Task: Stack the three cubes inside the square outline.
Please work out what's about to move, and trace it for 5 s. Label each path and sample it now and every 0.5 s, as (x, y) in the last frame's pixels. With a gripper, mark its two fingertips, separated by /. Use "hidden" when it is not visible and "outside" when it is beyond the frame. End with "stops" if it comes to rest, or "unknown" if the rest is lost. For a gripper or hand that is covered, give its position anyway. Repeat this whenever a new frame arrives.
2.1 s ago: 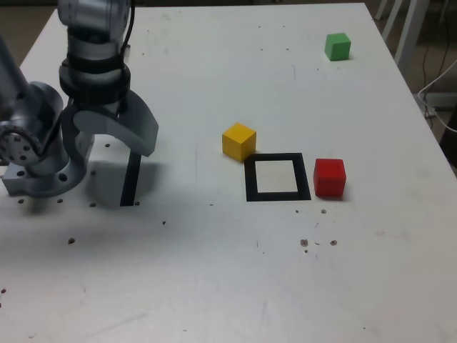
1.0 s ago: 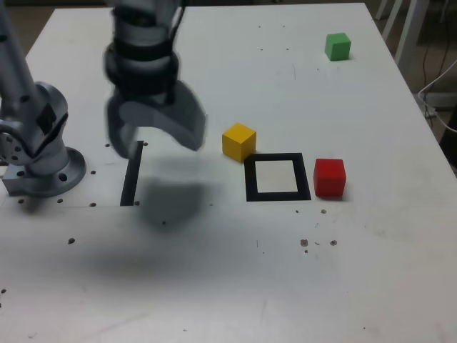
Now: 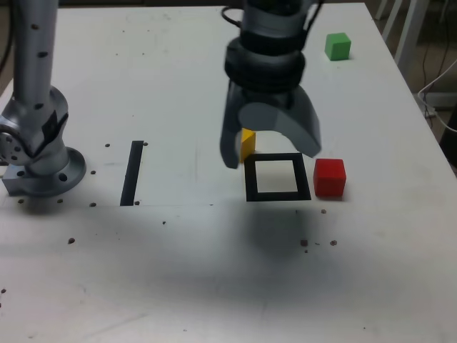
red cube: (329, 177) (329, 177) (329, 177) (329, 177) (327, 176) (314, 172) (295, 166) (276, 160) (274, 166) (279, 171) (280, 171)
gripper: (307, 169)/(237, 157) (345, 186)/(276, 174) (359, 196)/(294, 184) (360, 201)/(303, 189) (328, 203)/(305, 197) (318, 198)/(298, 193) (299, 184)/(280, 179) (279, 183)/(260, 178) (277, 190)/(258, 186) (289, 194)/(264, 189) (321, 202)/(261, 191)

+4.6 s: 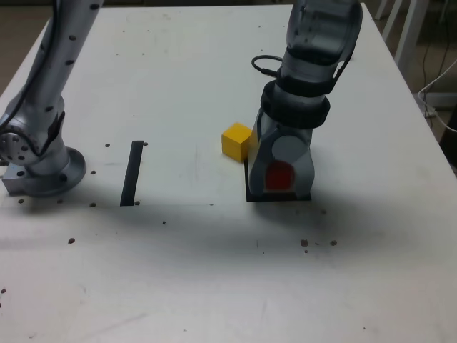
yellow cube: (239, 141) (239, 141) (239, 141) (239, 141) (239, 141) (239, 141) (239, 141) (236, 142) (233, 142) (229, 142) (230, 133)
gripper: (296, 197)/(263, 191) (318, 199)/(258, 189) (291, 151)/(231, 146) (257, 141)/(200, 133) (251, 137)/(196, 118) (252, 149)/(199, 124) (256, 160)/(206, 134) (253, 166)/(208, 141) (233, 163)/(209, 150) (229, 159)/(212, 151) (229, 151)/(212, 143)

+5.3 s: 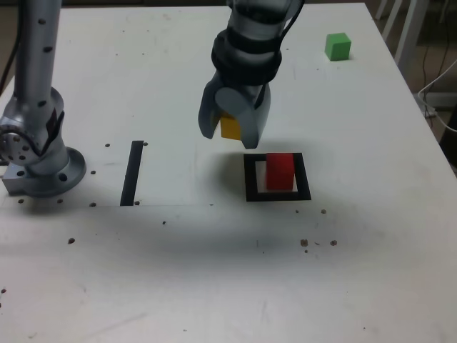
yellow cube: (235, 121) (257, 129) (278, 146) (281, 152) (286, 152) stops
gripper: (239, 143)/(221, 135) (261, 151)/(242, 145) (283, 166)/(263, 161) (287, 173)/(266, 168) (326, 180)/(262, 164) (319, 183)/(256, 165) (319, 144)/(256, 130) (326, 97)/(265, 88) (343, 70)/(284, 66) (354, 65)/(298, 63) (350, 56)/(296, 54)

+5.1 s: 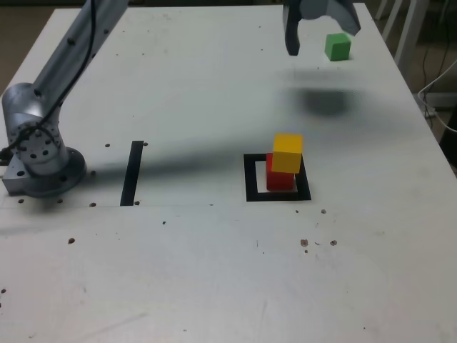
gripper: (352, 51)/(298, 49) (353, 45)/(301, 44) (352, 40)/(302, 40) (352, 58)/(304, 57) (353, 61)/(306, 60) (361, 52)/(314, 53) (363, 52)/(315, 54) (365, 53)/(319, 57) (361, 55)/(329, 59) (345, 58)/(330, 60) (342, 56)/(327, 57)

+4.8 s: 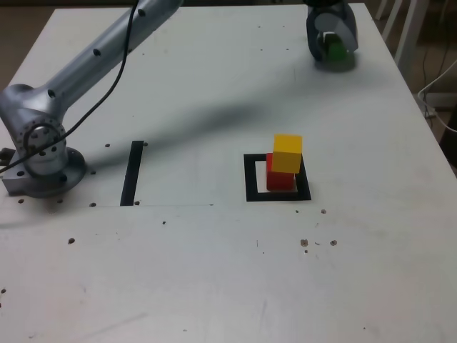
green cube: (336, 47) (327, 49) (318, 50) (329, 27) (326, 3) (297, 18) (281, 48) (271, 82) (279, 103) (283, 114) (286, 124)
gripper: (343, 57)/(328, 59) (338, 56)/(323, 56) (332, 56)/(316, 55) (341, 36)/(324, 35) (344, 3)/(325, 2) (310, 29)/(289, 27) (296, 58)/(274, 56) (284, 96)/(261, 94) (298, 113)/(274, 113) (304, 129)/(280, 128) (303, 135)/(280, 134)

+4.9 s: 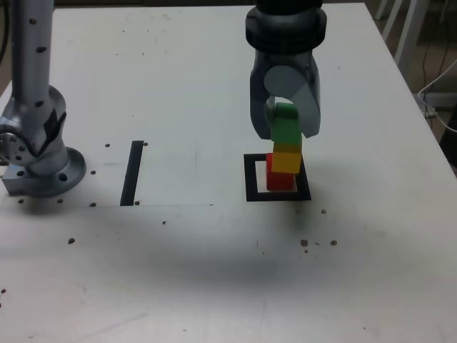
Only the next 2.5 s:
gripper: (303, 134)/(280, 133) (321, 139)/(279, 137) (333, 141)/(272, 137) (301, 124)/(241, 121) (243, 130)/(186, 124) (194, 152)/(139, 144)

